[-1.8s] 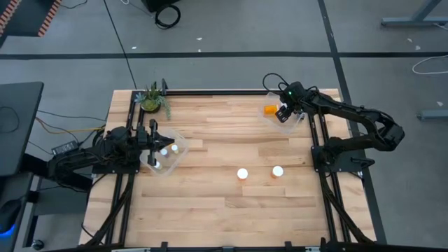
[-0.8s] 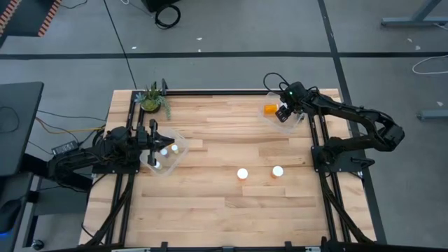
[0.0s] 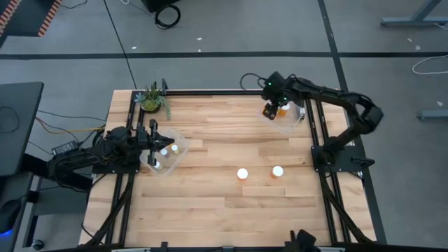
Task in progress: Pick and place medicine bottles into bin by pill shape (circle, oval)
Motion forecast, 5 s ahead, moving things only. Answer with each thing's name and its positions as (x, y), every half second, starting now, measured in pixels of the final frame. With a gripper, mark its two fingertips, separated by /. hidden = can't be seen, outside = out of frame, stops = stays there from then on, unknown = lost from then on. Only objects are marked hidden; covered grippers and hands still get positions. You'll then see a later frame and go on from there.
orange pill bottle with white cap: (272, 109) (272, 109) (272, 109) (273, 110) hidden hidden hidden (263, 114) hidden hidden (236, 127)
robot's left gripper: (174, 140)/(174, 141) (174, 140)/(174, 141) (174, 140)/(174, 141) (174, 140)/(174, 141) (174, 140)/(174, 141) (174, 140)/(174, 141) (174, 140)/(174, 141) (173, 138)/(173, 140) (171, 135)/(171, 136) (170, 128)/(170, 128) (181, 134)/(181, 135)
robot's right gripper: (267, 109)/(272, 101) (270, 113)/(271, 104) (272, 114)/(272, 105) (274, 117)/(274, 107) (275, 115)/(275, 106) (275, 111)/(275, 102) (272, 111)/(275, 102) (257, 127)/(258, 118) (252, 131)/(253, 122) (246, 133)/(246, 123) (241, 134)/(241, 124)

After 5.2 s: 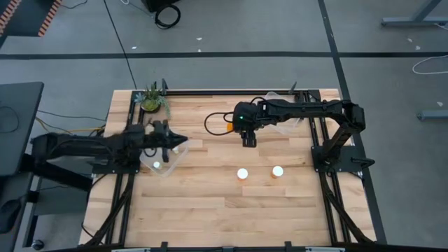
orange pill bottle with white cap: (236, 127) (233, 132) (228, 135) (230, 139) (230, 137) (230, 137) (230, 137) (230, 137) (230, 137) (231, 134) (231, 127)
robot's left gripper: (187, 137)/(187, 138) (204, 135)/(205, 140) (216, 132)/(217, 142) (224, 131)/(225, 143) (226, 133)/(227, 146) (226, 132)/(227, 143) (226, 133)/(227, 142) (226, 134)/(227, 142) (226, 134)/(227, 142) (227, 131)/(228, 139) (227, 121)/(228, 130)
robot's right gripper: (240, 135)/(240, 125) (238, 140)/(238, 130) (233, 142)/(232, 132) (235, 147)/(234, 136) (235, 145)/(234, 135) (234, 145)/(233, 134) (234, 145)/(233, 134) (234, 146)/(232, 133) (237, 139)/(236, 124) (245, 136)/(245, 121) (255, 136)/(257, 120)

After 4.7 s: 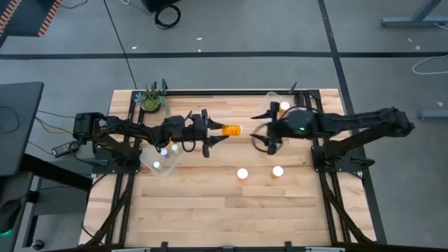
orange pill bottle with white cap: (232, 130) (231, 125) (231, 132) (231, 132) (230, 131) (230, 132) (230, 132) (230, 132) (230, 131) (230, 130) (233, 121)
robot's right gripper: (250, 135)/(251, 120) (250, 137)/(251, 121) (243, 143)/(243, 129) (242, 144)/(242, 129) (237, 142)/(239, 128) (234, 143)/(236, 130) (233, 140)/(235, 129) (233, 138)/(234, 128) (233, 138)/(234, 128) (233, 136)/(234, 126) (235, 128)/(237, 118)

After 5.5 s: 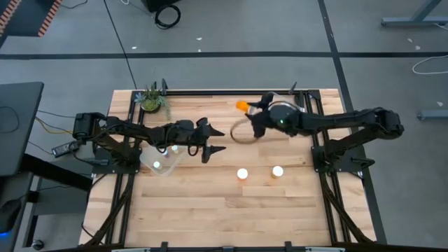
orange pill bottle with white cap: (244, 107) hidden hidden hidden hidden (270, 108) (270, 108) hidden (270, 108) stops
robot's left gripper: (224, 135)/(226, 148) (224, 135)/(226, 147) (224, 135)/(226, 147) (224, 134)/(226, 146) (224, 134)/(226, 146) (224, 134)/(226, 146) (221, 137)/(223, 149) (217, 144)/(218, 156) (212, 143)/(214, 155) stops
robot's right gripper: (245, 113)/(247, 103) (267, 103)/(272, 94) (269, 110)/(274, 102) (269, 110)/(273, 102) (267, 113)/(271, 106) (266, 112)/(271, 103) (265, 110)/(270, 100) (254, 138)/(253, 126) (246, 173)/(241, 161) (246, 182)/(239, 170) (247, 181)/(240, 169)

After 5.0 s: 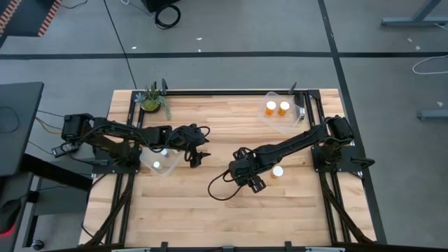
orange pill bottle with white cap: hidden hidden hidden (264, 122) hidden (280, 118) (279, 119) hidden (279, 119) stops
robot's right gripper: (247, 181)/(240, 169) (244, 181)/(239, 171) (250, 166)/(246, 156) (260, 134)/(260, 124) (276, 118)/(279, 109) (277, 121)/(280, 113) (276, 122)/(281, 113) (268, 134)/(271, 124) (271, 172)/(271, 160) (285, 173)/(284, 161) (284, 177)/(284, 166)

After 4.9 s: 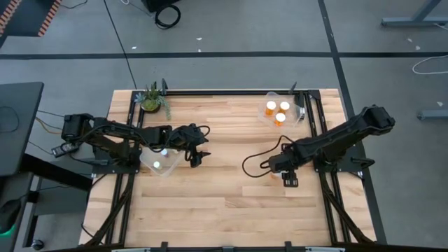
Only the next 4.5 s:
orange pill bottle with white cap: (277, 172) hidden hidden hidden (270, 112) stops
robot's right gripper: (285, 176)/(284, 165) (277, 182)/(276, 170) (274, 177)/(273, 167) (266, 143)/(267, 132) (272, 119)/(275, 110) (269, 117)/(272, 109) (267, 119)/(270, 110) (268, 119)/(272, 110) (267, 112)/(273, 102) (272, 125)/(275, 113)

